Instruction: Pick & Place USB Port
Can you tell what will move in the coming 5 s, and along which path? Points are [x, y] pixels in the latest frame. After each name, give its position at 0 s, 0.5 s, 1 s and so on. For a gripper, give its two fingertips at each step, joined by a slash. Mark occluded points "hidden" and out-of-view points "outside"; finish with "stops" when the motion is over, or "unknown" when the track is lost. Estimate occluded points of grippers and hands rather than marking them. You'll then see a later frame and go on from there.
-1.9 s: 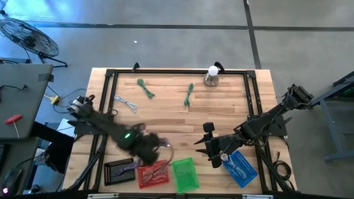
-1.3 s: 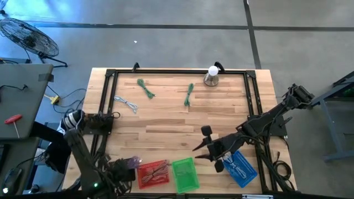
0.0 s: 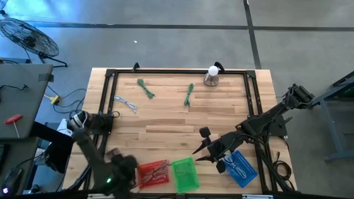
green coiled cable: [145, 89] hidden hidden [145, 89] [145, 89] [145, 89] [146, 90] hidden hidden [169, 143] [175, 156]
robot's left gripper: [124, 159]/[129, 167] [152, 111]/[151, 118] [134, 88]/[133, 95] [142, 89]/[141, 95] [146, 87]/[144, 94] [149, 88]/[147, 94] [148, 90]/[145, 96] [148, 90]/[148, 92] [150, 95]/[150, 95] [170, 138]/[170, 138] [185, 168]/[185, 168]
robot's right gripper: [195, 160]/[193, 154] [196, 159]/[194, 153] [197, 158]/[195, 152] [194, 151]/[193, 146] [191, 143]/[190, 137] [190, 139]/[188, 134] [190, 139]/[189, 134] [190, 139]/[188, 134] [192, 146]/[189, 141] [206, 173]/[204, 170] [216, 185]/[213, 183]

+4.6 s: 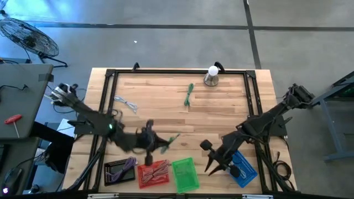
green coiled cable: [169, 143] [177, 159] [184, 175] [184, 171] [182, 171] [181, 173] stops
robot's left gripper: [170, 143]/[170, 143] [187, 173]/[187, 173] [189, 177]/[189, 177] [186, 170]/[187, 171] [188, 167]/[189, 171] [186, 150]/[190, 158] [170, 112]/[175, 121] [159, 85]/[164, 95] [154, 75]/[158, 85] [132, 67]/[138, 76] [116, 76]/[123, 83]
robot's right gripper: [209, 176]/[206, 173] [217, 186]/[214, 183] [217, 186]/[214, 183] [221, 189]/[218, 187] [212, 178]/[210, 175] [201, 142]/[200, 137] [192, 110]/[192, 103] [189, 93]/[187, 87] [195, 97]/[192, 93] [191, 98]/[188, 93] [190, 97]/[186, 92]

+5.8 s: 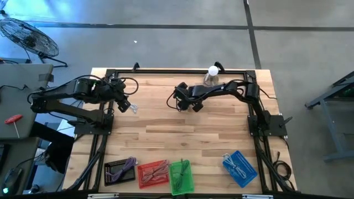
green coiled cable: hidden hidden [178, 154] [177, 173] [177, 173] [175, 173] [174, 172] [175, 175] stops
robot's left gripper: [123, 90]/[128, 96] [125, 94]/[130, 101] [126, 105]/[130, 112] [127, 112]/[130, 120] [127, 115]/[129, 122] [127, 114]/[128, 122] [126, 107]/[129, 115] [126, 100]/[132, 109] [130, 99]/[131, 109] stops
robot's right gripper: [188, 97]/[188, 96] [181, 110]/[181, 110] [179, 152]/[179, 152] [176, 176]/[176, 176] [178, 177]/[179, 175] [174, 174]/[176, 170] [170, 173]/[170, 169] [170, 176]/[169, 171] [175, 175]/[174, 170] [176, 173]/[175, 167] [177, 171]/[176, 165]

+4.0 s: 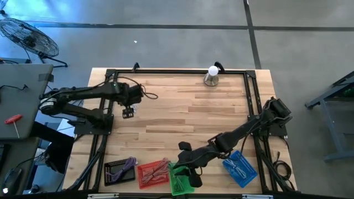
light blue coiled cable: [127, 103] [127, 104] [127, 105] [127, 106] [152, 116] [179, 139] [197, 143] [199, 148] [201, 154] [203, 159] [202, 161]
robot's left gripper: [130, 99]/[131, 109] [130, 100]/[129, 110] [131, 100]/[130, 109] [133, 106]/[133, 107] [157, 112]/[157, 112] [181, 145]/[181, 145] [204, 149]/[204, 149] [216, 156]/[216, 156] [212, 154]/[212, 154] [203, 162]/[203, 162] [203, 163]/[203, 163]
robot's right gripper: [175, 175]/[174, 170] [176, 173]/[175, 167] [177, 171]/[176, 165] [177, 171]/[176, 165] [190, 188]/[189, 185] outside outside [225, 196]/[225, 196] [220, 168]/[220, 168] [216, 162]/[216, 160] [210, 167]/[211, 162]

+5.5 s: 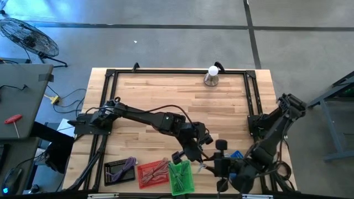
light blue coiled cable: [201, 163] [203, 165] [208, 165] [228, 161] [243, 171] [246, 167] [244, 168] stops
robot's left gripper: [201, 163]/[201, 163] [201, 161]/[200, 162] [202, 150]/[198, 155] [183, 134]/[181, 140] [173, 122]/[172, 129] [163, 121]/[162, 127] [161, 121]/[160, 127] [159, 122]/[158, 129] [136, 100]/[136, 107] [122, 95]/[122, 96] [120, 95]/[120, 95]
robot's right gripper: [203, 165]/[203, 161] [201, 164]/[201, 164] [210, 164]/[210, 164] [229, 158]/[229, 158] [244, 166]/[244, 166] [247, 160]/[247, 160] [240, 162]/[241, 161] [232, 153]/[235, 150] [227, 119]/[228, 118] [236, 95]/[236, 95] [235, 104]/[235, 104]

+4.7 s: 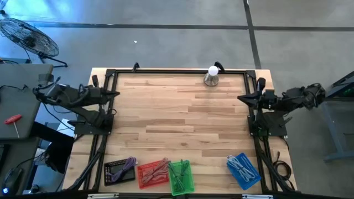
robot's left gripper: [121, 93]/[121, 93] [125, 99]/[125, 99] [130, 102]/[130, 102] [135, 106]/[135, 106] [138, 110]/[138, 110] [139, 112]/[139, 112] [138, 120]/[138, 120] stops
robot's right gripper: [236, 98]/[236, 98] [230, 108]/[230, 108] [223, 113]/[223, 113] [222, 114]/[222, 114] [220, 114]/[220, 114] [220, 115]/[220, 115] [220, 114]/[220, 114] stops

